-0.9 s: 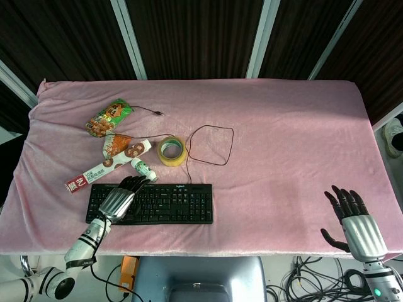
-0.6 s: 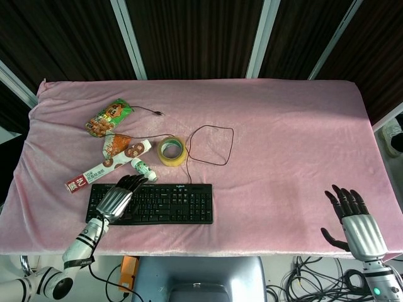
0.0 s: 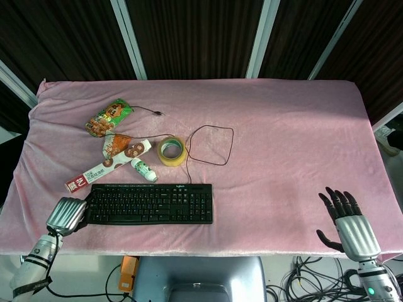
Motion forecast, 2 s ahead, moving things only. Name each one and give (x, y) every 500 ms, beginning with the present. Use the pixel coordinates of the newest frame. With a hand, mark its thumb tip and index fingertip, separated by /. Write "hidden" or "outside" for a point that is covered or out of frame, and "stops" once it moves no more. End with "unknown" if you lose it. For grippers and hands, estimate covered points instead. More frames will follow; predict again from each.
left robot hand: (89, 210)/(94, 192) (81, 222)/(89, 205) stops

